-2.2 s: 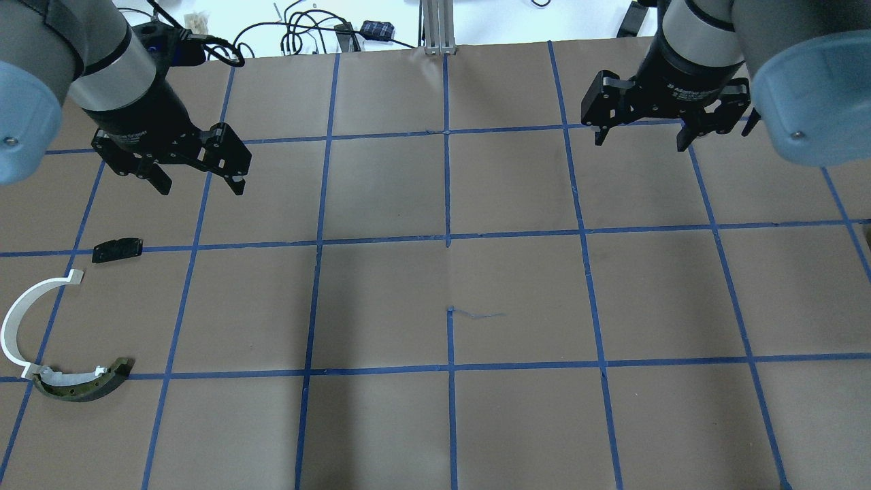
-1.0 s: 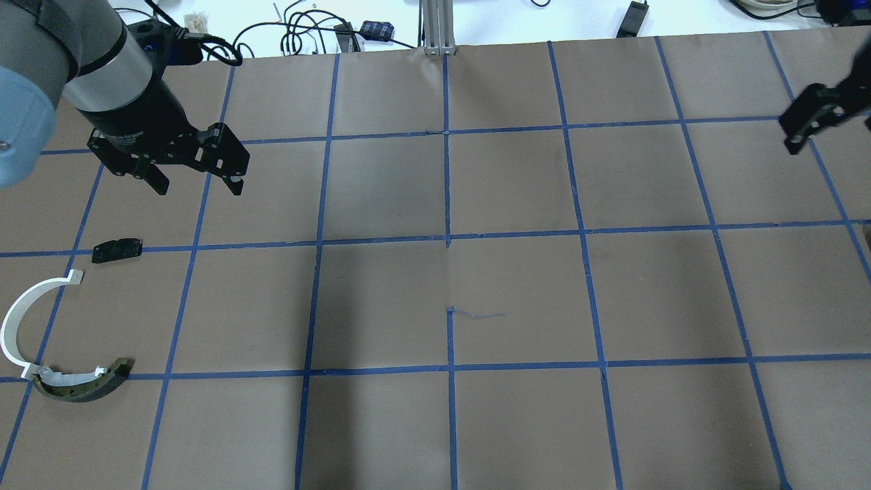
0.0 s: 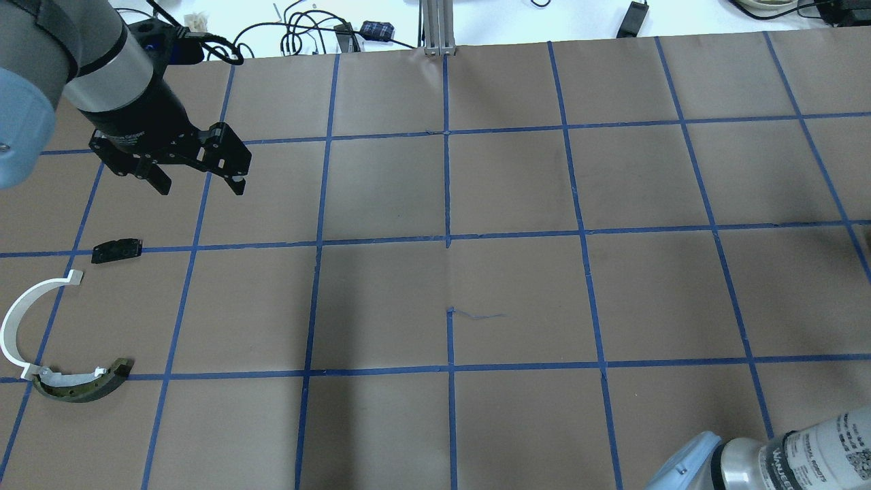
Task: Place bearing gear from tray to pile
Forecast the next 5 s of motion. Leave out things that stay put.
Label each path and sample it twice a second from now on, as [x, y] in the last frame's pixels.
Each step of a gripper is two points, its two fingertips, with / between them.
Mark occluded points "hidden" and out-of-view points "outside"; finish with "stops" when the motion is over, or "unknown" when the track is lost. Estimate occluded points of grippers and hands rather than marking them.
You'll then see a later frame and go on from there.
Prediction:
small black bearing gear: hidden hidden hidden hidden hidden hidden [618, 193] [545, 211] [471, 229] [465, 251] [478, 275]
robot's left gripper: [176, 189]/[243, 189] [177, 189]/[244, 190] [176, 189]/[243, 190] [175, 190]/[242, 190] [175, 189]/[242, 189] [174, 188]/[241, 188] [168, 187]/[235, 188] [172, 184]/[238, 185] [191, 192]/[253, 192] [205, 196]/[264, 196] [236, 199]/[293, 201]
robot's right gripper: outside outside outside outside outside [809, 178]/[832, 174] [593, 204]/[614, 202] [475, 227]/[492, 227] [450, 239]/[468, 240] [472, 199]/[520, 203] [608, 184]/[669, 175]

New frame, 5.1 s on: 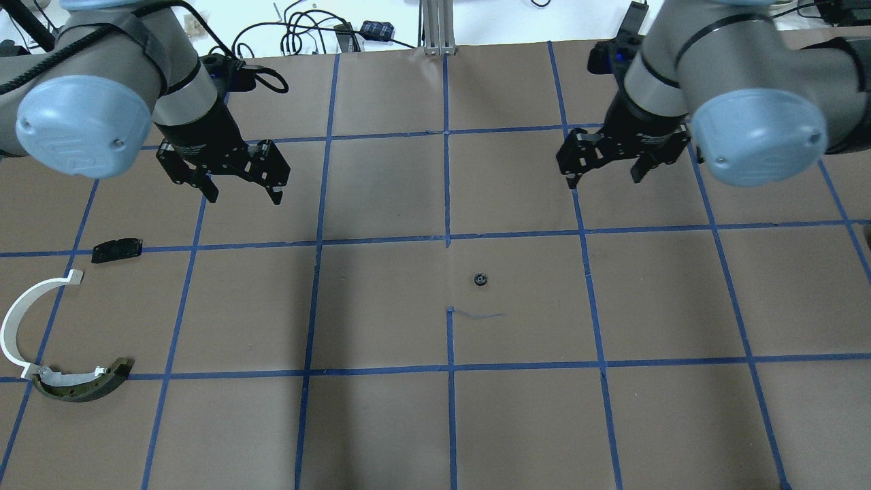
small black bearing gear: [480, 279] [480, 279] [480, 279] [480, 279] [480, 279] [480, 279] [476, 268] [472, 260] hidden hidden hidden
robot's left gripper: [249, 199]/[306, 201] [361, 223]/[413, 227] [424, 256]/[474, 265] [451, 267]/[498, 278] [457, 274]/[502, 285] [467, 279]/[493, 286] [472, 271]/[485, 274] [389, 202]/[401, 204] [243, 182]/[255, 184] [103, 241]/[115, 243] [63, 282]/[75, 283]
robot's right gripper: [638, 185]/[699, 171] [836, 217]/outside outside outside outside outside outside outside [834, 235]/[850, 230] [625, 234]/[641, 233] [480, 229]/[494, 230]

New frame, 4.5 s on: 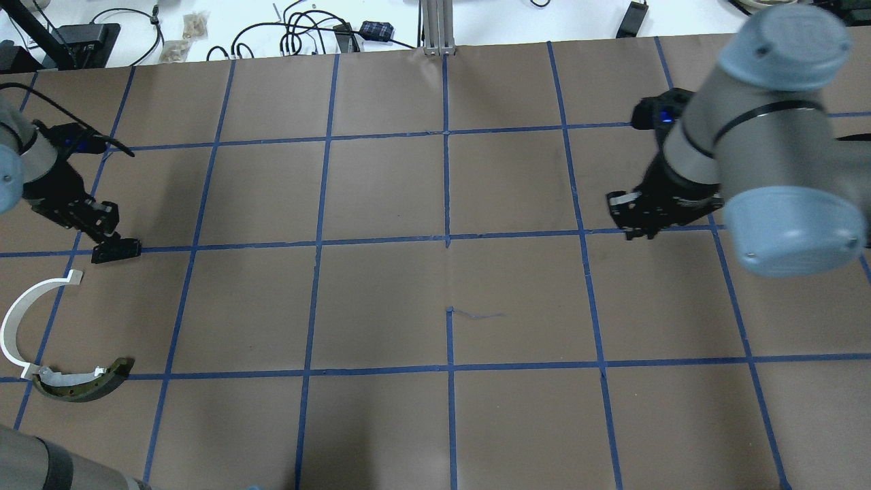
robot's left gripper: [98, 244]/[110, 246] [64, 283]/[75, 284] [76, 292]/[87, 292] [83, 295]/[94, 295] [71, 292]/[106, 291] [152, 221]/[197, 220] [284, 190]/[331, 191] [374, 208]/[421, 214] [406, 228]/[452, 236] [419, 234]/[464, 242] [429, 242]/[472, 252]
robot's right gripper: [614, 233]/[631, 232] [476, 229]/[490, 230] [459, 226]/[478, 227] [478, 209]/[533, 211] [549, 183]/[613, 183] [605, 178]/[674, 174] [613, 204]/[684, 202] [617, 149]/[690, 145] [598, 118]/[670, 112] [583, 128]/[654, 121] [586, 142]/[657, 135]

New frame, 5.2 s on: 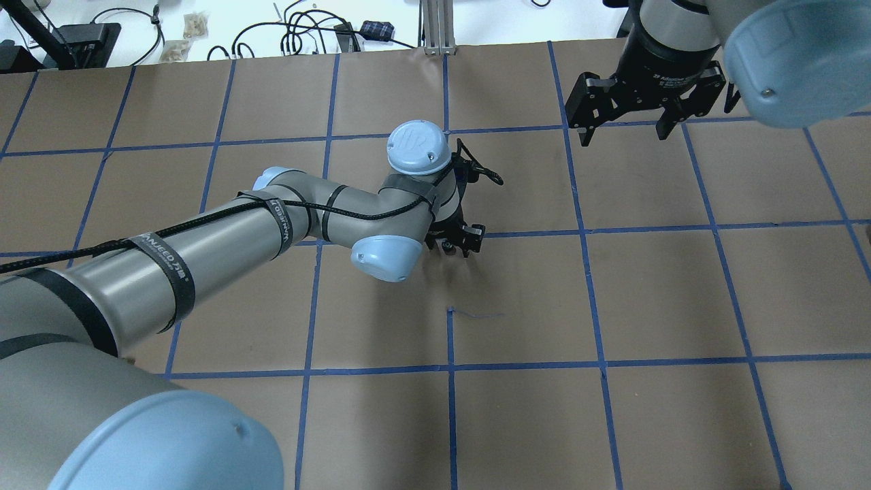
small black bearing gear: [448, 245] [444, 241] [422, 220] hidden hidden hidden hidden [99, 290] [102, 295] stops
robot's left gripper: [433, 244]/[470, 253] [446, 244]/[459, 247] [415, 219]/[427, 221] [276, 189]/[288, 191] [139, 219]/[151, 222] [93, 270]/[105, 271] [98, 285]/[109, 285] [102, 290]/[113, 290] [96, 294]/[107, 295] [90, 295]/[113, 296] [74, 282]/[119, 282]
robot's right gripper: [588, 141]/[659, 134] [593, 133]/[666, 126] [594, 129]/[667, 123] stops

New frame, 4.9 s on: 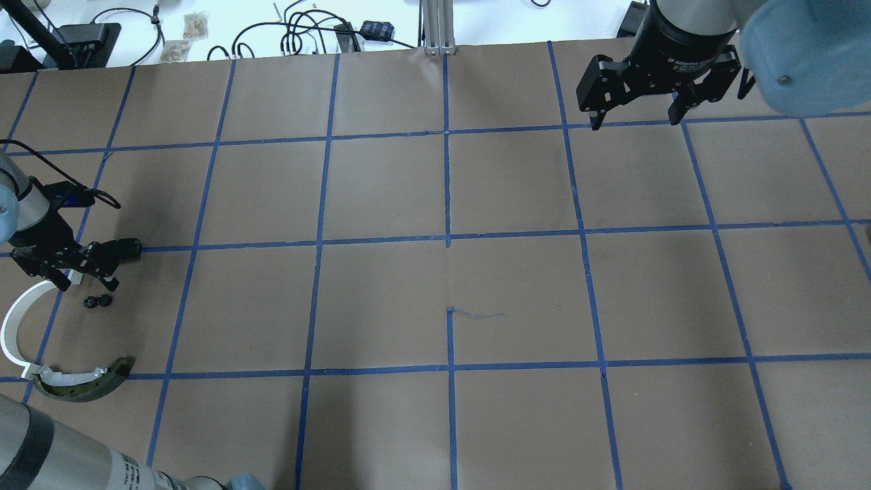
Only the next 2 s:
robot's left gripper: [74, 285]/[118, 286] [92, 225]/[143, 223] [140, 167]/[200, 168] [185, 163]/[251, 168] [192, 186]/[257, 190]

